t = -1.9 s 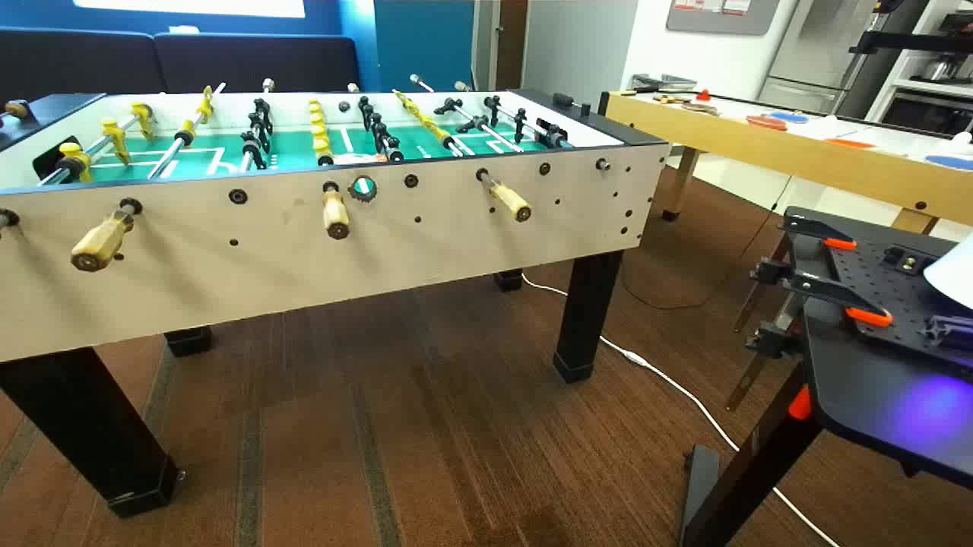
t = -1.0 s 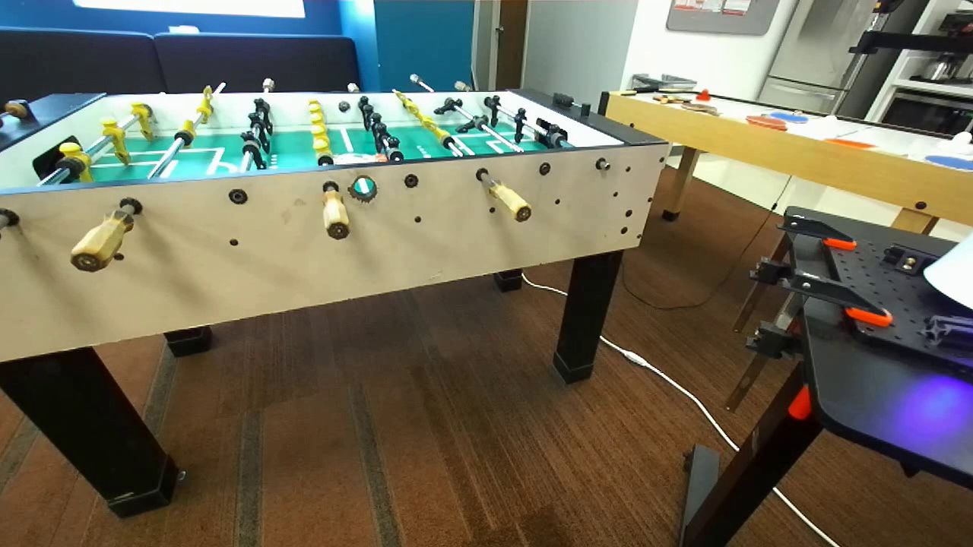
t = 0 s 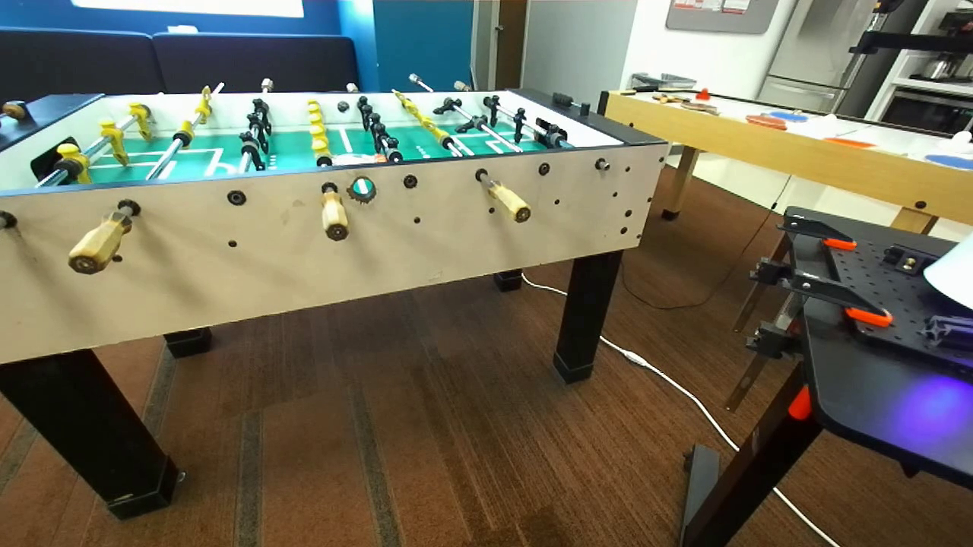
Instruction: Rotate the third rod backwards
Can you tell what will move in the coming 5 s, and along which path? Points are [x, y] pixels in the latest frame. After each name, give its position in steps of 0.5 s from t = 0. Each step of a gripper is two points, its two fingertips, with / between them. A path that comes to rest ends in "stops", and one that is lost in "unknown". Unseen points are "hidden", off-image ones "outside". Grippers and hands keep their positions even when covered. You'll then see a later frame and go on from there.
gripper: outside [690, 42]/[686, 54] [662, 107]/[648, 148] [654, 127]/[641, 176] [661, 112]/[653, 169] [613, 139]/[624, 200] [555, 171]/[586, 218] [551, 179]/[586, 223] [551, 161]/[595, 196] [525, 185]/[579, 198] [506, 214]/[559, 201]

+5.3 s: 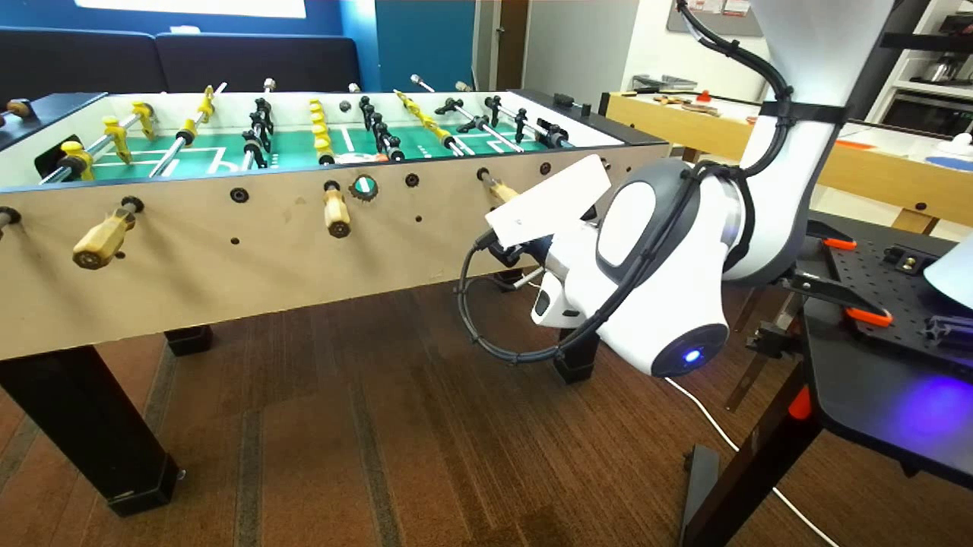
gripper: [496, 224]/[543, 195] [501, 240]/[534, 196] [516, 242]/[539, 195] [522, 239]/[542, 193] [535, 228]/[551, 183] [535, 228]/[550, 184] [523, 231]/[539, 188] [515, 229]/[530, 187] [514, 218]/[521, 198] stops

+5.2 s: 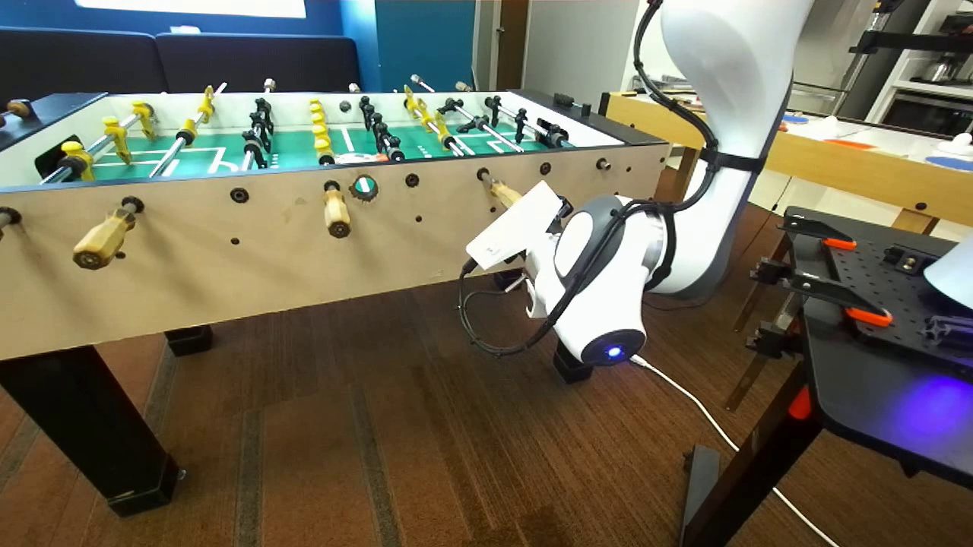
gripper: [510, 215]/[527, 200] [509, 214]/[529, 202] [509, 213]/[529, 203] [509, 210]/[530, 207] [510, 205]/[529, 210] [512, 202]/[527, 213] [512, 201]/[519, 218] [501, 223]/[501, 242] [500, 228]/[500, 248] [491, 208]/[494, 251] [504, 166]/[514, 218]

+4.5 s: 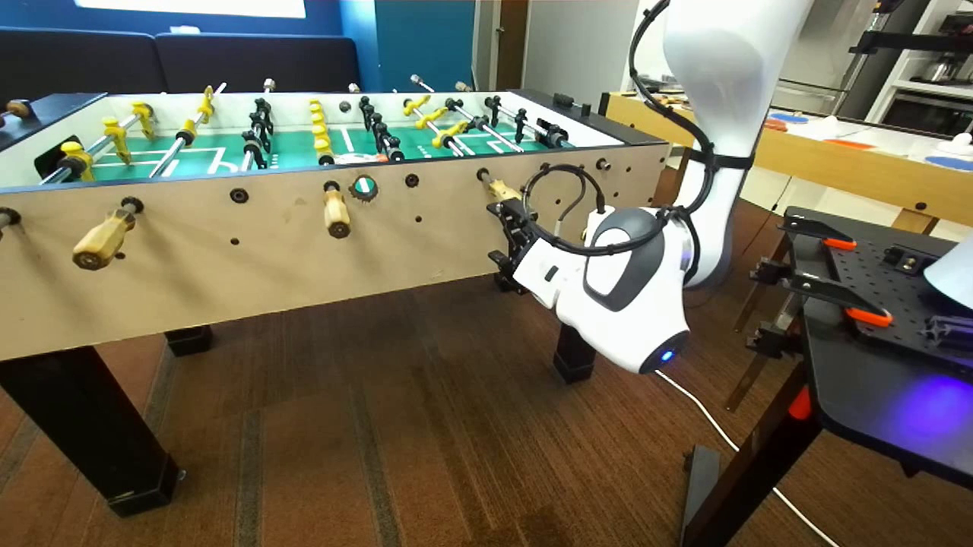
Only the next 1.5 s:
gripper: [492, 210]/[494, 252] [503, 169]/[513, 221] [512, 120]/[523, 180] [514, 90]/[523, 153]

